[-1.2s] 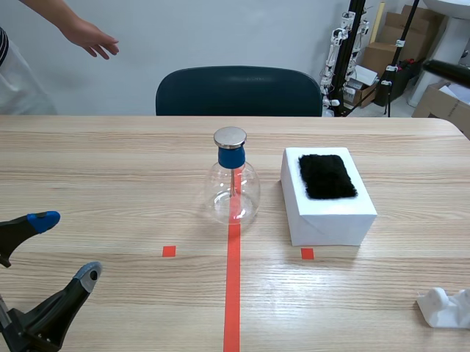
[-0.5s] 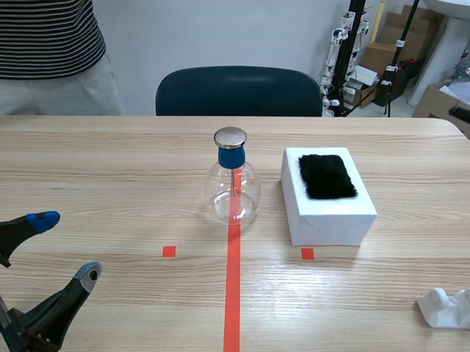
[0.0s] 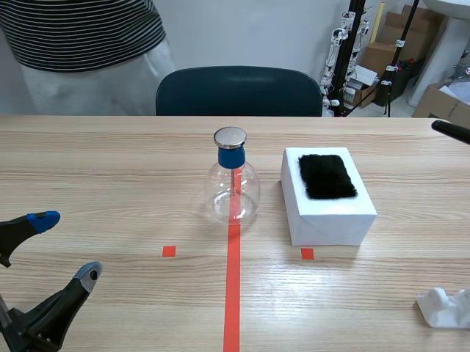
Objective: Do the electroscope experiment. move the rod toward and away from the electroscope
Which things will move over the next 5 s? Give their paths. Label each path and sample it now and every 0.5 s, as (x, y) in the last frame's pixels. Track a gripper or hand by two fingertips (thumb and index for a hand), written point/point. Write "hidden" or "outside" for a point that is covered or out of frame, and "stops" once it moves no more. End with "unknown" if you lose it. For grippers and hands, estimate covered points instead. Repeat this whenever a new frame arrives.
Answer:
black rubber rod: (459, 133) (451, 96) (442, 60) (393, 37) (347, 58) (320, 101) (341, 78) (362, 56) (383, 33) (397, 101) (363, 188)
human hand: outside outside (408, 31)/(423, 43) outside outside outside outside outside outside outside (69, 85)/(90, 100)
robot's right gripper: outside outside outside outside (401, 53)/(405, 44) (398, 88)/(399, 80) (395, 93)/(396, 85) (412, 75)/(415, 66) outside outside outside

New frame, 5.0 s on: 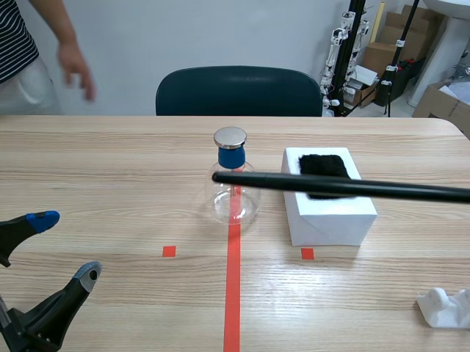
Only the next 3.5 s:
black rubber rod: (363, 188) (355, 205) (352, 207) (352, 207) (351, 208) (350, 209) (353, 207) (355, 205)
human hand: (69, 85)/(90, 100) (51, 74)/(61, 84) (1, 67)/(7, 76) (0, 66)/(3, 73) outside outside outside (177, 43)/(171, 62)

